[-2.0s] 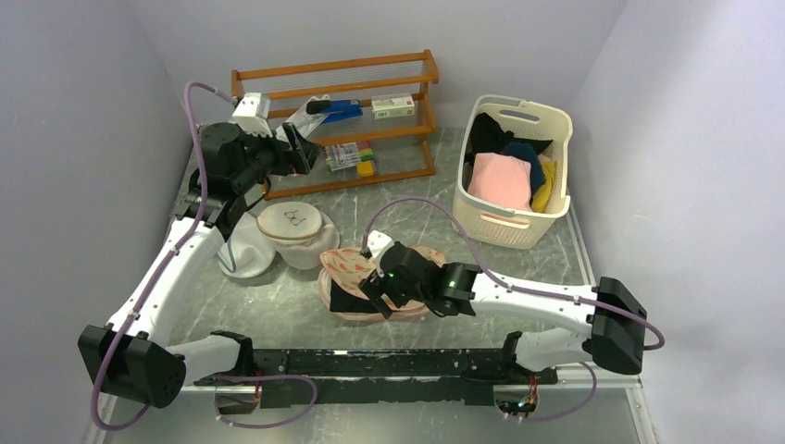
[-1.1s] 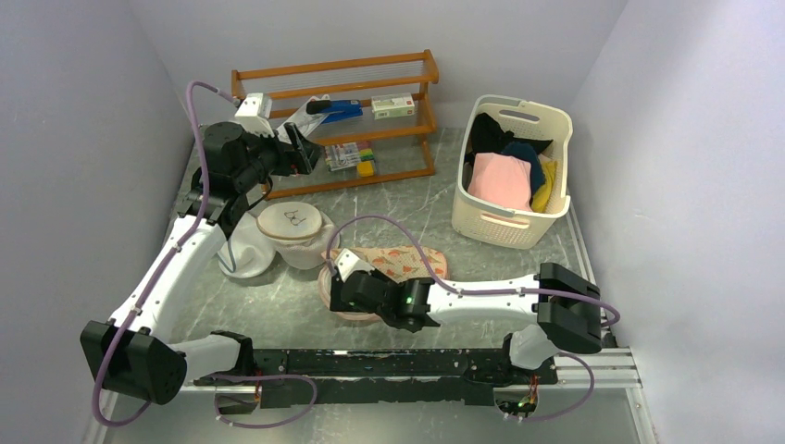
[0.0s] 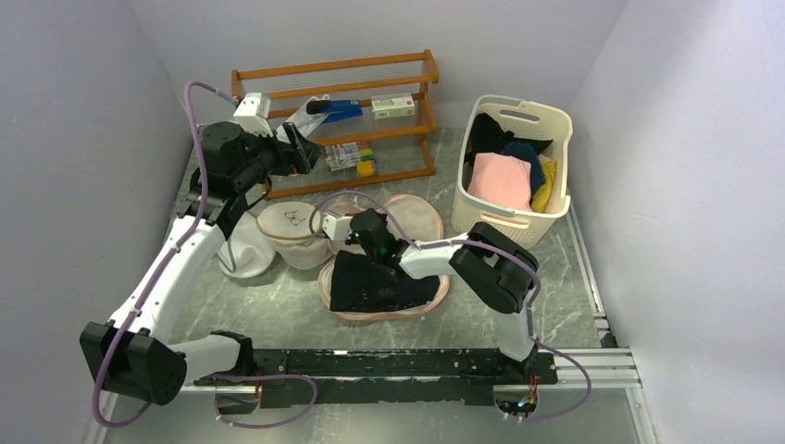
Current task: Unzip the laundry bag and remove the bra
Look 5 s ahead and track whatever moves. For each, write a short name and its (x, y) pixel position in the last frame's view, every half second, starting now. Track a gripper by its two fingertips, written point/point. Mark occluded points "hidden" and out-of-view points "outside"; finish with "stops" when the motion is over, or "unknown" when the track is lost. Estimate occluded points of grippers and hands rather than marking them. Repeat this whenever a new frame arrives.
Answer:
pink patterned laundry bag: (384, 260) (384, 261) (384, 260) (384, 260) (388, 259) (399, 256) stops
black bra: (383, 283) (383, 283) (383, 283) (383, 283) (387, 280) (398, 273) (400, 273) stops
robot's right gripper: (368, 211)/(368, 210) (367, 217)/(369, 211) (373, 205)/(394, 185) (360, 253)/(384, 240) (371, 261)/(396, 255) (394, 254)/(421, 248) (356, 250)/(384, 237) (350, 270)/(370, 264) (347, 281)/(366, 274) (355, 269)/(357, 269) (367, 259)/(368, 259)

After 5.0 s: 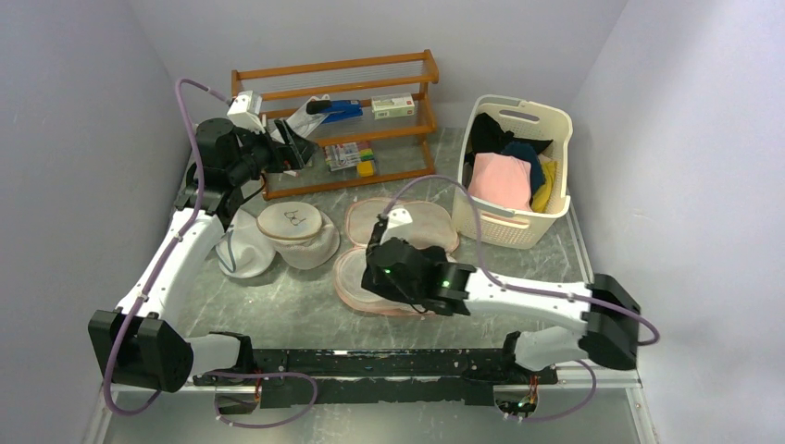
black bra: (406, 272) (389, 224) (498, 194) (512, 172) (517, 160) (502, 165) stops
robot's right gripper: (369, 256)/(370, 256) (411, 209)/(413, 209) (498, 158)/(500, 159) (533, 135)/(534, 137) (530, 107)/(531, 107) (508, 98)/(533, 109) (467, 121)/(497, 128) (373, 212)/(399, 201) (375, 203)/(392, 193) (385, 209)/(400, 200) (383, 202)/(397, 193)

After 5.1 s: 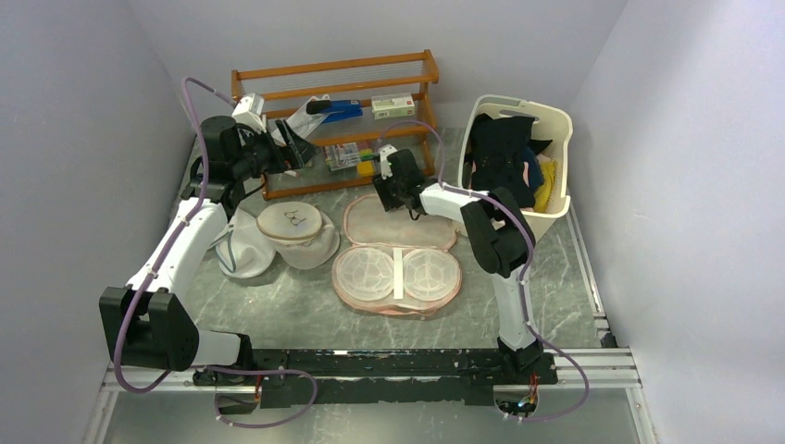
pink patterned laundry bag: (397, 255) (397, 254) (396, 253) (396, 263) (396, 272) (397, 277) (397, 280) (395, 281) (395, 281) (399, 278) (404, 275)
robot's right gripper: (383, 202)/(395, 196) (386, 202)/(388, 201) (378, 193)/(379, 192) (385, 221)/(386, 220) (392, 251)/(393, 250) (404, 262)/(405, 261) (378, 279)/(381, 275) (365, 302)/(379, 291) (354, 299)/(368, 288) (368, 312)/(377, 307) (397, 291)/(415, 288)

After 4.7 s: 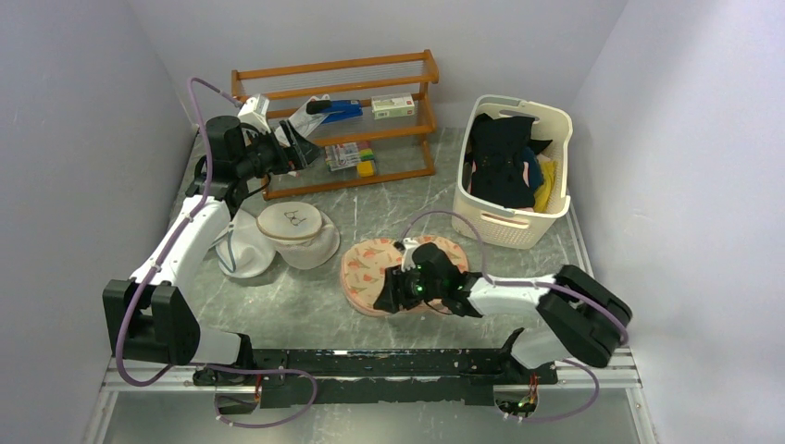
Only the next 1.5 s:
robot's left gripper: (302, 155)/(325, 151) (302, 155)/(325, 151) (280, 137)/(307, 142) (225, 107)/(264, 124)
robot's right gripper: (375, 305)/(387, 300) (401, 282)/(425, 279) (428, 179)/(467, 180) (504, 152)/(549, 155)

